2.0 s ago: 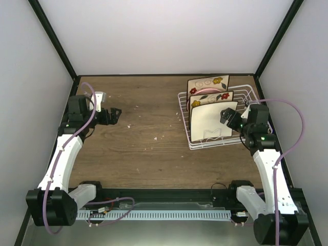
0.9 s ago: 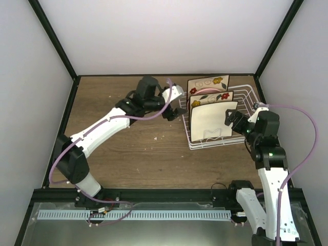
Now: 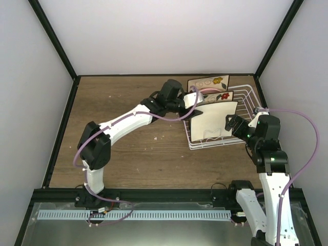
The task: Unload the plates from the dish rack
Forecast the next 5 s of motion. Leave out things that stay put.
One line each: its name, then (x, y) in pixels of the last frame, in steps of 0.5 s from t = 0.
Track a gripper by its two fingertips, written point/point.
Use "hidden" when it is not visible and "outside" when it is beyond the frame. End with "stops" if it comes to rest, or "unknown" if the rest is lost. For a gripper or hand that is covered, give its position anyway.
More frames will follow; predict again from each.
plain cream square plate: (212, 121) (212, 121) (215, 122) (212, 115) (210, 108) (164, 74) (124, 73) (130, 94) (143, 97) (148, 98) (148, 100)
robot's left gripper: (199, 103)/(202, 113) (202, 108)/(204, 116) (206, 113)/(206, 114) (202, 108)/(203, 109) (195, 98)/(196, 99) (133, 51)/(133, 51) (108, 89)/(108, 89) (116, 95)/(117, 94) (129, 101)/(130, 100) (134, 106)/(136, 101) (134, 111)/(139, 96)
robot's right gripper: (227, 116)/(245, 125) (228, 117)/(246, 126) (229, 117)/(247, 126) (232, 116)/(250, 126) (241, 111)/(259, 122) (243, 110)/(259, 121) (239, 109)/(255, 121) (239, 112)/(255, 123) (241, 112)/(258, 123) stops

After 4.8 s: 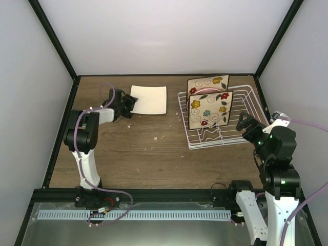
floral square plate: (210, 110) (210, 110) (210, 110) (210, 110) (210, 110) (210, 110) (210, 110) (210, 107) (211, 98) (193, 73) (143, 41)
robot's left gripper: (134, 110)/(138, 99) (133, 115)/(138, 100) (120, 120)/(127, 105) (162, 65)/(169, 70) (189, 88)/(193, 98) (196, 94)/(200, 102) (198, 97)/(199, 98) (199, 94)/(199, 95) (201, 87)/(202, 88) (181, 67)/(182, 67) (107, 33)/(108, 33)

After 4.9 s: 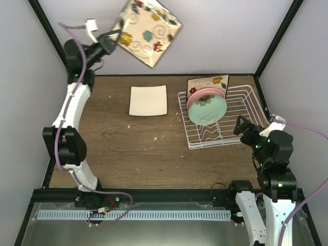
floral square plate: (147, 31) (132, 77) (141, 85) (149, 93) (150, 97) (152, 100) (153, 102) (152, 103) stops
robot's left gripper: (122, 31)/(122, 31) (115, 81)/(115, 80) (129, 92)/(129, 91) (134, 98)/(135, 97) (135, 103)/(136, 101) (139, 110)/(141, 102) (140, 115)/(142, 103) (139, 115)/(140, 99) (137, 122)/(139, 105) (136, 121)/(139, 104) (131, 126)/(134, 109)
robot's right gripper: (240, 116)/(259, 126) (236, 115)/(254, 125) (233, 114)/(251, 124) (233, 116)/(250, 126) stops

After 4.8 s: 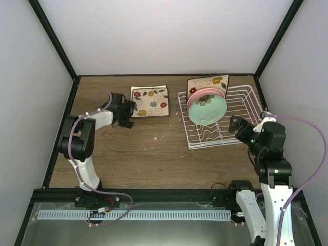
mint round plate with flower: (208, 110) (208, 110) (208, 110) (208, 110) (208, 110) (208, 110) (207, 109) (207, 108) (206, 100) (184, 72) (87, 60)
robot's left gripper: (134, 122)/(137, 106) (126, 102)/(132, 86) (178, 77)/(185, 85) (191, 94)/(195, 103) (195, 93)/(199, 100) (198, 97)/(201, 104) (199, 99)/(201, 103) (202, 101)/(202, 101) (200, 92)/(200, 93) (175, 55)/(176, 55) (75, 72)/(75, 72)
robot's right gripper: (232, 117)/(250, 127) (232, 117)/(249, 127) (233, 117)/(249, 127) (234, 118)/(250, 129) (233, 119)/(250, 130) (233, 121)/(250, 131) (235, 121)/(253, 132) (235, 122)/(253, 132) (236, 123)/(254, 133) (237, 125)/(253, 136) (235, 124)/(250, 136)

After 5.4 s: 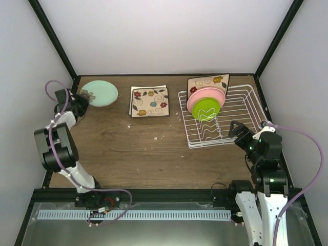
mint round plate with flower: (99, 93) (101, 98) (102, 102) stops
robot's left gripper: (88, 100)/(88, 99) (91, 104)/(92, 103) (92, 114)/(95, 105) (83, 116)/(88, 101) (156, 55)/(169, 59) (198, 96)/(203, 108) (205, 99)/(209, 111) (206, 97)/(209, 109) (204, 98)/(207, 108) (202, 102)/(203, 103) (202, 99)/(203, 100)
robot's right gripper: (233, 122)/(248, 133) (235, 122)/(250, 134) (235, 122)/(250, 134) (236, 122)/(251, 134) (236, 122)/(251, 134) (237, 126)/(252, 138) (235, 128)/(250, 140) (234, 129)/(250, 140) (233, 129)/(248, 140) stops

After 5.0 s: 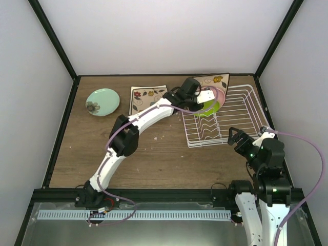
small lime green plate: (206, 106) (211, 81) (130, 91) (117, 114) (120, 137) (119, 141) stops
robot's left gripper: (202, 100)/(203, 101) (201, 74)/(201, 75) (104, 76)/(104, 75) (109, 121)/(110, 120) (111, 140)/(111, 140) (107, 149)/(112, 142) (90, 139)/(99, 125) (136, 50)/(149, 52) (193, 74)/(198, 83) (198, 84)/(202, 93) (198, 89)/(201, 97)
robot's right gripper: (231, 128)/(247, 139) (229, 128)/(244, 138) (227, 126)/(241, 136) (227, 123)/(240, 133) (227, 124)/(241, 134) (228, 127)/(242, 137) (231, 129)/(245, 139) (231, 127)/(245, 138) (235, 128)/(249, 139) (234, 130)/(248, 141) (236, 131)/(250, 142)

